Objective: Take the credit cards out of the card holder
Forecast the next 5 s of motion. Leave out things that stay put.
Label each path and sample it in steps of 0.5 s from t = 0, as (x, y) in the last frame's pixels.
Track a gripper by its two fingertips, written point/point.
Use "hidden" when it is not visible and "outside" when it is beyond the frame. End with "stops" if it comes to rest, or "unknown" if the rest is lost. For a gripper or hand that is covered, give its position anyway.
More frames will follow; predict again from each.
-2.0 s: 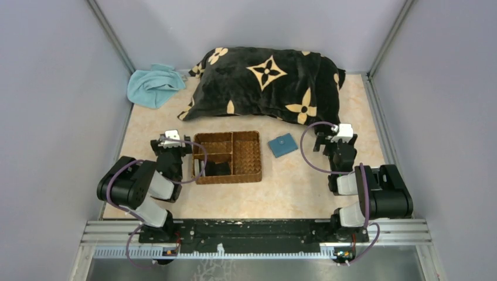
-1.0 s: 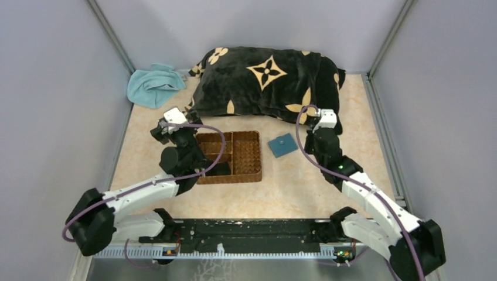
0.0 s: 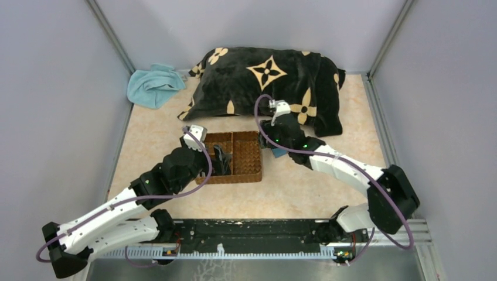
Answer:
brown wicker divided basket: (228, 158) (228, 158) (228, 158) (218, 160) (217, 160) (215, 163) (207, 155) (202, 148) (203, 142) stops
robot's left gripper: (208, 148)/(229, 154) (218, 166)/(218, 166) (193, 172)/(214, 168) (181, 169)/(200, 164) (169, 170)/(184, 163) (169, 170)/(183, 163) (168, 170)/(182, 162) (170, 170)/(187, 162) (204, 163)/(224, 165) (216, 160)/(235, 165) (213, 161)/(231, 165)
robot's right gripper: (258, 137)/(270, 135) (254, 141)/(261, 140) (249, 148)/(261, 144) (226, 147)/(236, 138) (202, 156)/(209, 146) (207, 159)/(209, 156) (199, 145)/(199, 145) (200, 139)/(204, 134) (253, 104)/(267, 100) (274, 129)/(287, 127) (278, 140)/(285, 138)

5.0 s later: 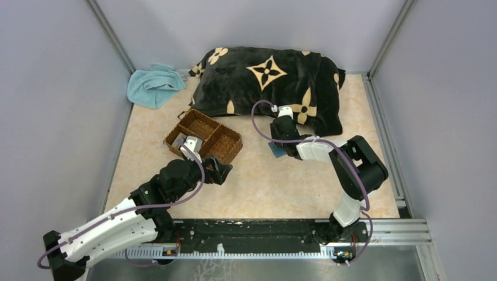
blue card holder: (283, 145) (281, 147) (278, 150) (278, 155) (280, 162) (289, 178) (281, 175) (285, 174) stops
robot's left gripper: (213, 161)/(231, 165) (214, 162)/(232, 166) (224, 165)/(241, 171) (226, 167)/(242, 173) (229, 162)/(244, 172) (228, 160)/(244, 168) (214, 163)/(231, 169) (214, 165)/(231, 170) (215, 167)/(232, 172) (233, 173)/(233, 173) (230, 169)/(230, 169)
robot's right gripper: (277, 140)/(287, 138) (282, 142)/(282, 142) (278, 139)/(278, 139) (278, 151)/(278, 151) (288, 156)/(288, 156) (288, 162)/(288, 162) (268, 158)/(268, 158) (267, 151)/(280, 145) (267, 148)/(278, 142) (270, 163)/(284, 155) (269, 185)/(281, 173)

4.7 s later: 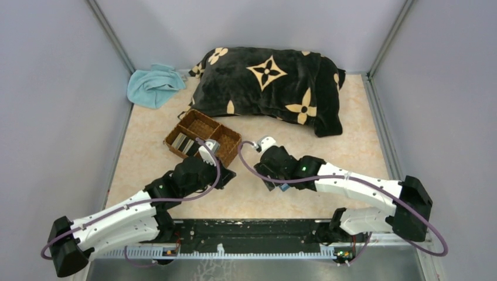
blue card holder: (285, 177) (285, 177) (285, 175) (285, 174) (284, 174) (278, 176) (268, 178) (259, 179) (258, 171) (262, 159) (267, 159)
robot's left gripper: (235, 173)/(235, 173) (226, 171)/(226, 171) (220, 174)/(220, 174) (217, 174)/(225, 175) (210, 171)/(218, 172) (207, 174)/(214, 175) (206, 174)/(214, 174) (212, 175)/(220, 175) (219, 175)/(226, 176) (222, 174)/(230, 175) (240, 164)/(248, 167)
robot's right gripper: (267, 179)/(281, 168) (275, 186)/(286, 174) (282, 172)/(282, 172) (277, 172)/(289, 161) (279, 181)/(287, 170) (289, 176)/(290, 174) (275, 171)/(275, 171) (269, 172)/(269, 172) (266, 171)/(266, 171) (271, 165)/(271, 165) (283, 166)/(283, 166)

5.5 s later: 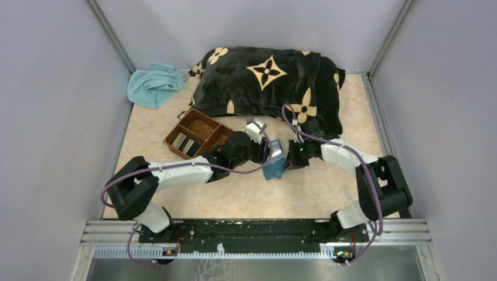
blue card holder: (273, 161) (274, 165) (274, 167) (274, 166) (274, 167) (276, 169) (283, 156) (282, 155) (284, 159) (282, 162) (279, 167)
robot's left gripper: (264, 145)/(272, 150) (273, 155)/(275, 156) (273, 161)/(273, 161) (274, 163)/(274, 163) (275, 165)/(275, 165) (272, 168)/(272, 168) (268, 179)/(268, 179) (266, 173)/(270, 175) (269, 142)/(281, 147) (282, 136)/(290, 141) (269, 146)/(272, 147)
robot's right gripper: (284, 168)/(284, 168) (281, 175)/(289, 176) (280, 170)/(293, 172) (279, 171)/(288, 177) (279, 173)/(281, 174) (288, 174)/(288, 174) (295, 159)/(295, 159) (295, 158)/(295, 158) (297, 162)/(297, 162) stops

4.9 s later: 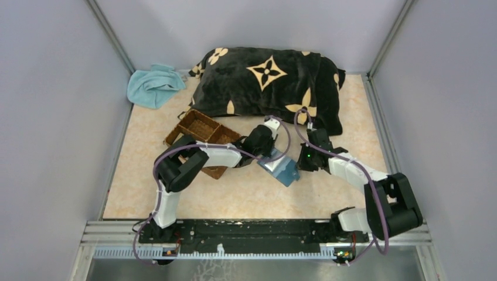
robot's left gripper: (271, 145)/(274, 146) (261, 151)/(263, 152) (262, 158)/(264, 159) (262, 162)/(265, 163) (257, 168)/(271, 172) (266, 167)/(274, 169) (261, 166)/(271, 168) (243, 152)/(256, 154) (222, 154)/(235, 155) (218, 160)/(231, 160) (217, 160)/(230, 161)
robot's right gripper: (296, 167)/(296, 167) (293, 156)/(293, 156) (286, 147)/(295, 149) (286, 142)/(296, 142) (295, 161)/(296, 161) (287, 163)/(287, 163) (285, 170)/(286, 170) (269, 154)/(282, 153) (258, 159)/(269, 157) (263, 161)/(271, 160) (265, 159)/(265, 159)

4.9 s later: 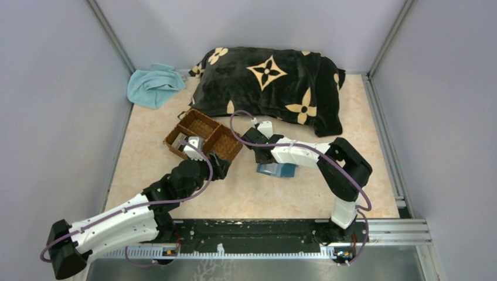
blue card holder: (276, 166) (283, 166) (285, 166) (285, 167) (286, 167) (284, 167) (293, 171) (293, 174) (271, 172) (267, 173) (273, 176)
robot's left gripper: (217, 160)/(230, 161) (218, 162)/(231, 163) (226, 164)/(238, 165) (223, 162)/(235, 163) (218, 163)/(230, 163) (218, 163)/(230, 163) (219, 164)/(231, 164) (227, 166)/(240, 168) (224, 162)/(236, 163) (230, 167)/(243, 169) (251, 161)/(263, 164)
robot's right gripper: (265, 159)/(266, 159) (271, 161)/(271, 161) (286, 163)/(287, 163) (265, 161)/(279, 159) (271, 165)/(281, 164) (274, 162)/(274, 162) (284, 165)/(284, 165) (290, 166)/(290, 166) (270, 160)/(270, 160) (274, 164)/(274, 164) (288, 168)/(288, 168)

